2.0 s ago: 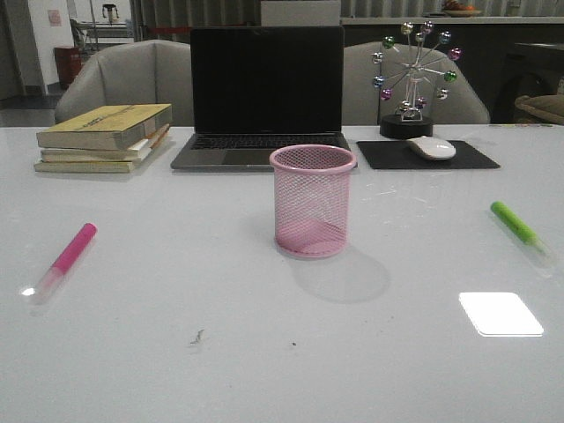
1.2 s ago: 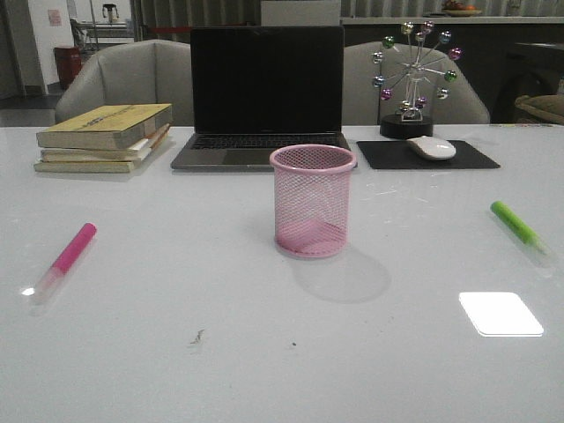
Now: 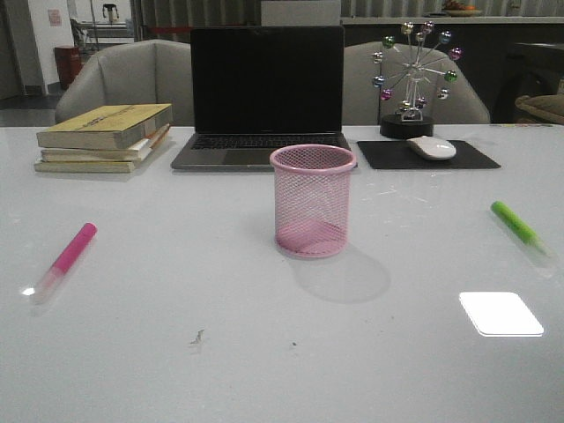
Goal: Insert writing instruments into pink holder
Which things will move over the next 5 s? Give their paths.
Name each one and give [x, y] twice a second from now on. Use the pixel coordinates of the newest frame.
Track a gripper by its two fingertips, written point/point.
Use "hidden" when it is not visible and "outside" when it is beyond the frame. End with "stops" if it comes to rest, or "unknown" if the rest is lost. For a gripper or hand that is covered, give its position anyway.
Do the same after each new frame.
green highlighter pen: [523, 233] [523, 233] [523, 233] [523, 233] [523, 233] [524, 233] [527, 233] [530, 235] [467, 158] [401, 79] [343, 27]
robot's right gripper: outside outside outside outside [527, 109]/outside [503, 200]/[540, 199] [495, 226]/[530, 226] [499, 225]/[524, 224] [501, 192]/[526, 192] [446, 51]/[471, 52] [305, 3]/[329, 5]

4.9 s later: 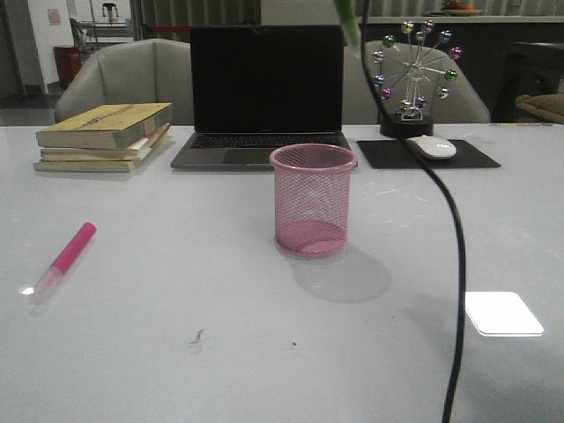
green highlighter pen: [347, 13] [322, 92] [306, 144] [311, 179] [312, 187] stops
robot's left gripper: outside outside outside outside outside outside outside outside [52, 126]/[87, 126] [82, 211]/[113, 212] [82, 242]/[113, 243]
robot's right gripper: outside [285, 97]/[306, 97] [283, 117]/[306, 116] [298, 123]/[327, 119] outside outside outside outside outside outside outside

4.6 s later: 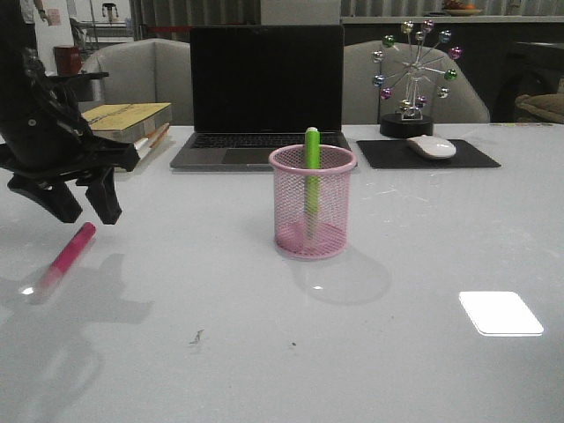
pink highlighter pen: [64, 262] [64, 262] [64, 262] [64, 262] [50, 258] [86, 207] [184, 54] [281, 72] [300, 118] [313, 185] [316, 196]
robot's left gripper: [82, 221]/[113, 221] [82, 242]/[113, 243] [76, 245]/[107, 248] [77, 255]/[105, 258] [82, 257]/[99, 259] [123, 175]/[138, 174] outside [307, 8]/[325, 9] [324, 67]/[342, 69] [312, 57]/[359, 64] outside

